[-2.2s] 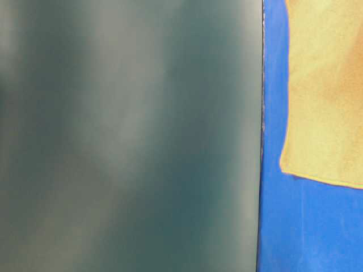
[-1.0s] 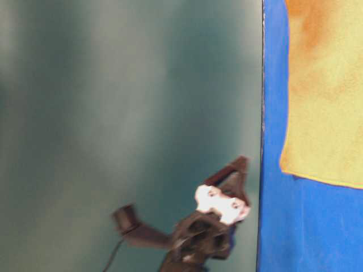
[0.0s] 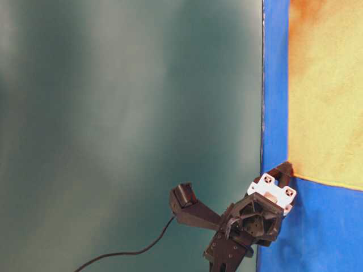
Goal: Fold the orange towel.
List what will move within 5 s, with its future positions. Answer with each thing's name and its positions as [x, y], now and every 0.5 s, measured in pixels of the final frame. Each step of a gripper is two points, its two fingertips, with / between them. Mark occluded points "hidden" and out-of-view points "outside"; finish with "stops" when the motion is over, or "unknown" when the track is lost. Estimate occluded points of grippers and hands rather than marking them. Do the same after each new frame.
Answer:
orange towel: [328, 85] [324, 85] [321, 85] [330, 87] [345, 92] [348, 94] [348, 94] [348, 94] [348, 94] [348, 93] [335, 91]
robot's left gripper: [285, 164]/[287, 162] [269, 158]/[270, 156] [266, 156]/[267, 155] [290, 165]/[292, 164] outside outside [321, 174]/[346, 177] [275, 160]/[294, 159] [328, 171]/[354, 167] [342, 167]/[357, 165] [345, 167]/[348, 167]

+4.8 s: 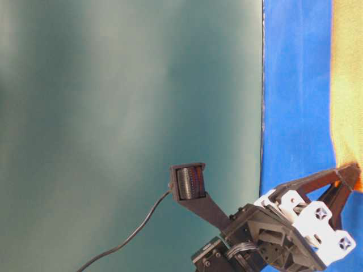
orange towel: [348, 92] [312, 89] [286, 83] [285, 67] [285, 24] [281, 20] [313, 5] [353, 19] [338, 60] [332, 82] [331, 87]
robot's left gripper: [352, 167]/[356, 167] [275, 161]/[277, 161] [227, 161]/[228, 161] [214, 112]/[216, 112] outside outside outside outside outside outside [310, 125]/[341, 130]
robot's right gripper: outside outside outside outside [198, 55]/[196, 49] [197, 65]/[195, 59] [195, 18]/[193, 12] [234, 77]/[231, 72] [244, 111]/[240, 105] [257, 117]/[248, 106] [231, 112]/[221, 98]

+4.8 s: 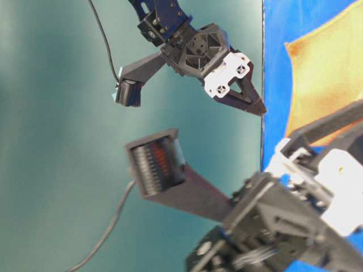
orange towel: [331, 87] [330, 87] [330, 87] [330, 87] [330, 87] [330, 87] [330, 87] [330, 87] [322, 93] [311, 94] [310, 91]
robot's left gripper: outside [237, 173]/[248, 188] [194, 237]/[194, 250] [194, 227]/[194, 237] [216, 167]/[221, 152] [282, 143]/[297, 120] [297, 134]/[301, 128] [298, 132]/[300, 130] [270, 135]/[272, 133] [250, 134]/[251, 132] [252, 132]/[254, 131]
robot's right gripper: [260, 120]/[247, 105] [217, 82]/[208, 73] outside/[208, 8] outside/[207, 8] [238, 34]/[233, 25] [304, 57]/[292, 42] [308, 59]/[301, 51] [305, 59]/[301, 54] [275, 65]/[272, 59] [250, 70]/[247, 64] [252, 52]/[248, 50]

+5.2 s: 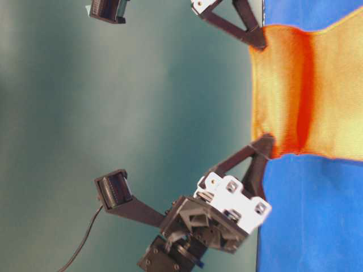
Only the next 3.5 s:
orange towel: [311, 91] [334, 87] [344, 82] [343, 87] stops
robot's left gripper: [266, 137]/[268, 136] [318, 139]/[322, 139] [356, 137]/[361, 137] [340, 137]/outside [234, 182]/[251, 193] outside outside outside
robot's right gripper: [262, 48]/[257, 47] [312, 30]/[305, 32] [342, 21]/[332, 25] outside/[334, 33] outside/[235, 6] outside outside outside

